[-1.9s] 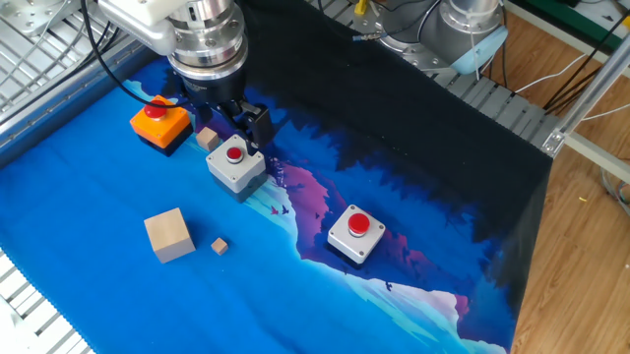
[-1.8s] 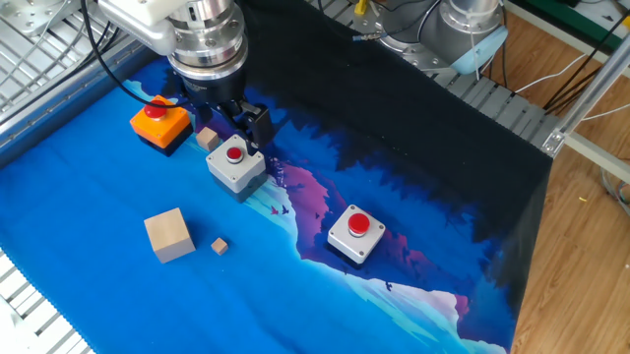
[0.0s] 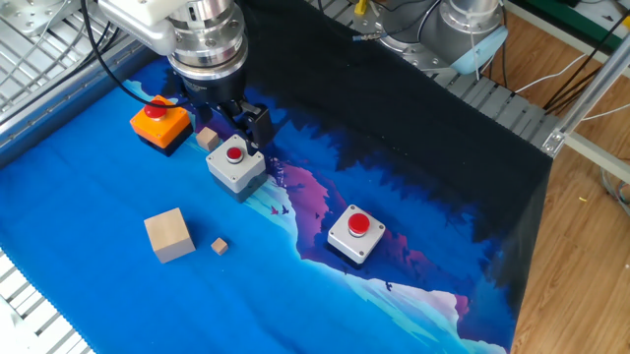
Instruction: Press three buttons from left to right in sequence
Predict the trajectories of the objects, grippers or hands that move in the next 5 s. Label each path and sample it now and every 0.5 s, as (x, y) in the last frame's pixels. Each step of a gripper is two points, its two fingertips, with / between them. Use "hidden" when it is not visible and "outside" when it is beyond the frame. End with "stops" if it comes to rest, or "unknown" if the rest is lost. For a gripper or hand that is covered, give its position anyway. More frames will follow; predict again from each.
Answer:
gripper: (252, 146)/(209, 118) (252, 146)/(209, 118) (252, 146)/(209, 118) (224, 148)/(224, 148) (208, 171)/(207, 170) (205, 175)/(205, 175) (205, 176)/(204, 176) stops

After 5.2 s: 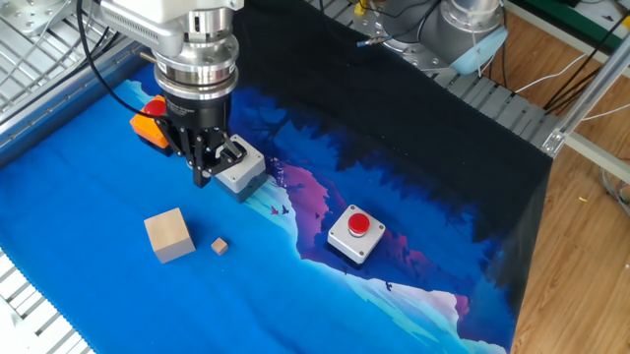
gripper: (202, 180)/(202, 179) (202, 180)/(202, 180) (202, 180)/(201, 180) (201, 177)/(200, 177) (211, 162)/(211, 162) (221, 166)/(220, 166) (220, 160)/(220, 160) (200, 159)/(200, 159) (169, 151)/(168, 151) (166, 134)/(166, 134) (172, 126)/(171, 126)

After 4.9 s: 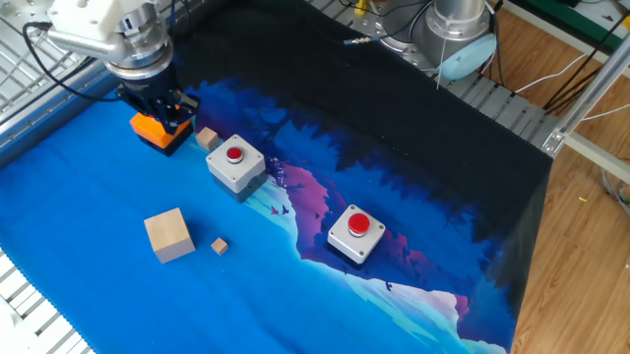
gripper: (173, 130)/(173, 130) (166, 121)/(165, 120) (152, 110)/(151, 110) (145, 106)/(144, 106) (146, 104)/(145, 104) (145, 109)/(145, 109) (147, 107)/(147, 107) (149, 108)/(148, 107) (153, 108)/(153, 108) stops

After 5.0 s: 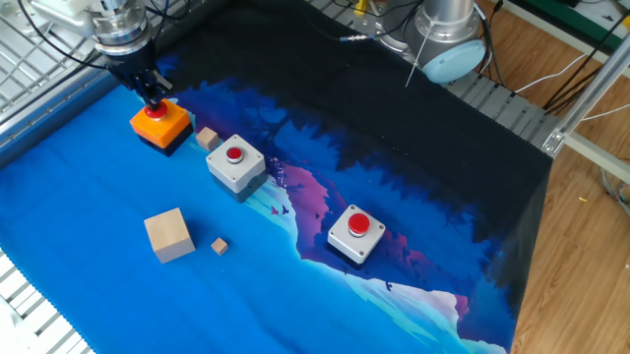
gripper: (156, 109)/(156, 108) (156, 110)/(156, 110) (156, 113)/(156, 113) (154, 112)/(154, 112) (149, 109)/(149, 109) (142, 104)/(142, 103) (145, 115)/(144, 115) (156, 125)/(156, 125) (160, 114)/(160, 113) (194, 120)/(194, 120) (232, 144)/(231, 144)

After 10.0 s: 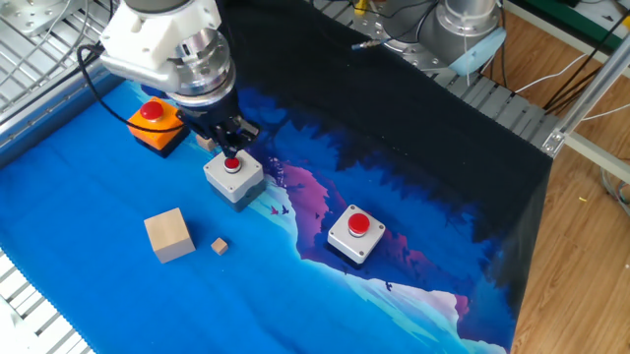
gripper: (232, 152)/(232, 152) (209, 156)/(208, 156) (215, 163)/(215, 163) (271, 191)/(270, 191) (331, 215)/(330, 215) (336, 220)/(335, 220) (333, 218)/(332, 218) (356, 213)/(355, 213) (356, 218)/(355, 217) (357, 221)/(356, 220) (360, 221)/(360, 220)

